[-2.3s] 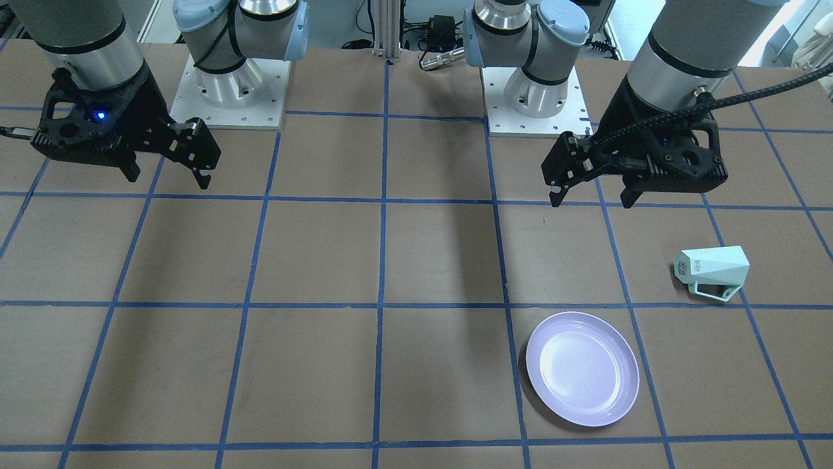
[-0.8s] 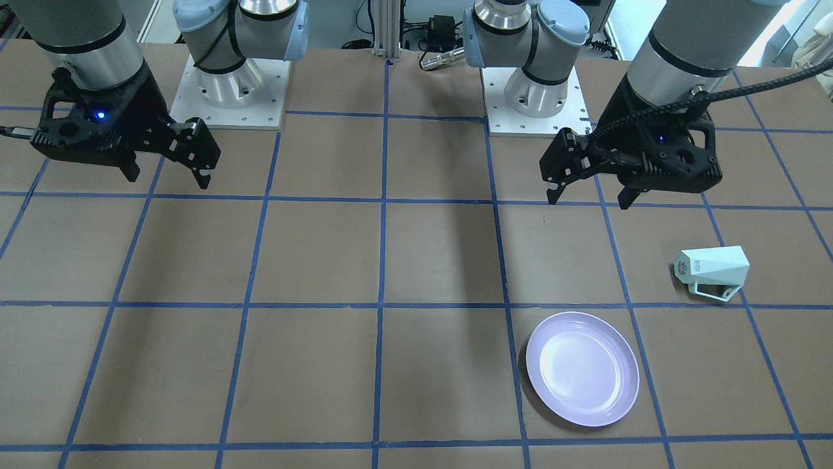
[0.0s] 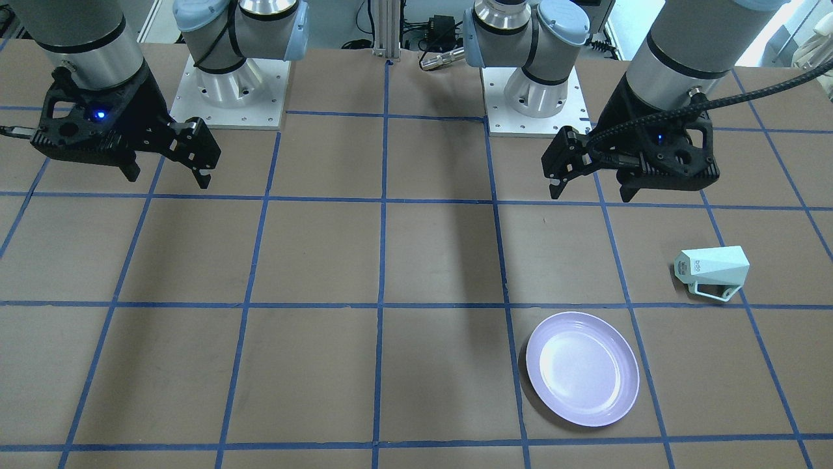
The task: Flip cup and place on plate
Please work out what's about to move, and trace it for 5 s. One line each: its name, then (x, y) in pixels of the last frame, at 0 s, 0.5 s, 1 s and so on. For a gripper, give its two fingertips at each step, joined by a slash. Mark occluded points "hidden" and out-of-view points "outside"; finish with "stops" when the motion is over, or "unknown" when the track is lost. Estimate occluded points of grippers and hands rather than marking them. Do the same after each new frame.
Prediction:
robot's left gripper: (619, 198)/(555, 195) (619, 198)/(555, 195) (638, 200)/(574, 199) (691, 198)/(629, 199) (740, 189)/(683, 195) (778, 181)/(723, 185) (815, 179)/(761, 173) outside/(791, 173) outside/(811, 189) outside/(811, 209) outside/(807, 226)

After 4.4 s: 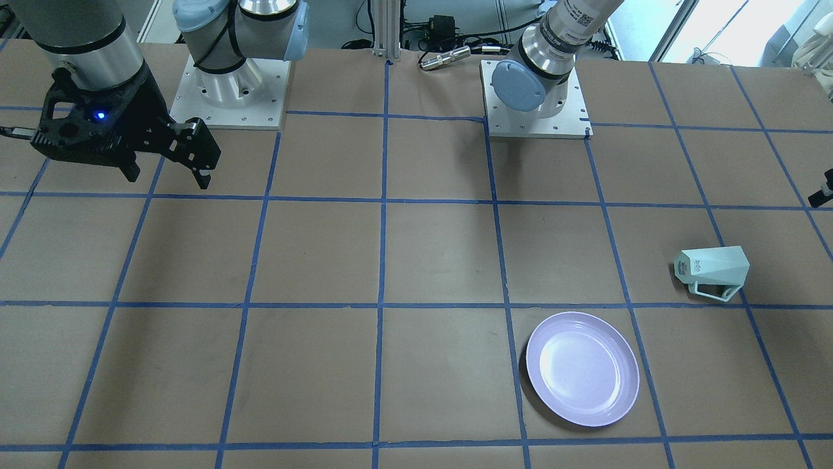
robot's left gripper: outside/(812, 204) outside/(810, 223) (816, 248)/(795, 234) (786, 258)/(772, 244) (765, 265)/(757, 252) (746, 266)/(743, 252) (733, 263)/(733, 246) (725, 263)/(726, 243) (720, 267)/(722, 246) (712, 270)/(716, 249) (708, 273)/(711, 251)

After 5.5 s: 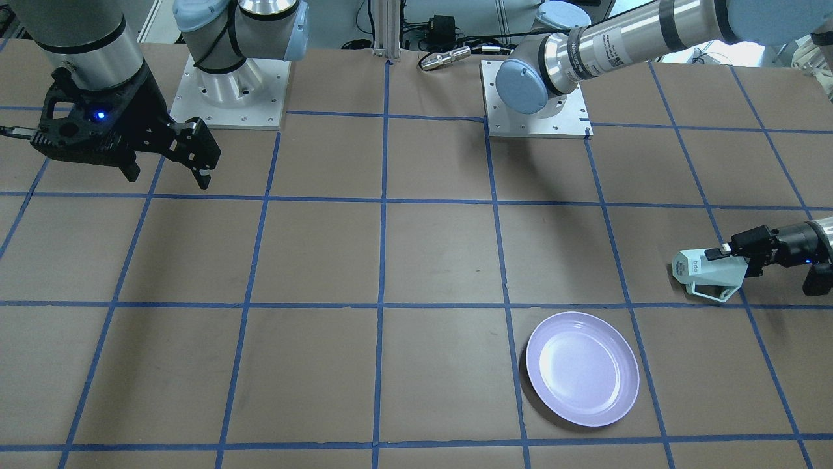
mint green faceted cup: (709, 271) (714, 273) (718, 275) (723, 275) (729, 273) (735, 270) (734, 268) (729, 266) (714, 270) (693, 282) (667, 300)
robot's left gripper: (704, 271)/(706, 256) (704, 269)/(705, 261) (708, 267)/(708, 263) (712, 266)/(713, 263) (720, 265)/(721, 263) (723, 262)/(723, 260) (720, 258)/(719, 256) (713, 256)/(712, 254) (695, 259)/(693, 257) (664, 270)/(660, 269) (630, 289)/(624, 288)

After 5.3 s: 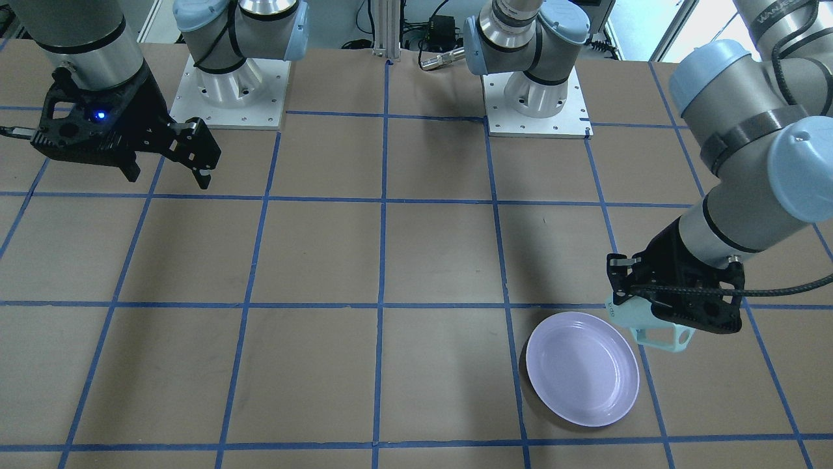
mint green faceted cup: (649, 313) (634, 331) (623, 338) (612, 344) (601, 350) (598, 349) stops
robot's left gripper: (623, 301)/(617, 300) (610, 319)/(603, 317) (587, 328)/(581, 326) (577, 337)/(571, 336) (575, 347)/(570, 345) (574, 350)/(569, 348) (571, 352)/(566, 350) (570, 352)/(563, 350) (586, 354)/(549, 345) (599, 351)/(547, 339) (606, 341)/(549, 330)

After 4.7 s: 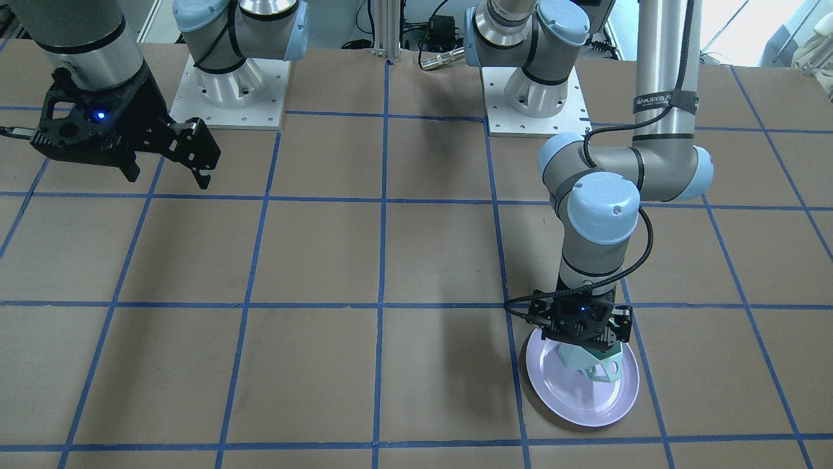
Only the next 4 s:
robot's left gripper: (600, 349)/(546, 337) (610, 336)/(552, 326) (632, 300)/(568, 289) (640, 265)/(572, 254) (628, 232)/(561, 218) (626, 189)/(560, 183) (621, 177)/(558, 179) stops

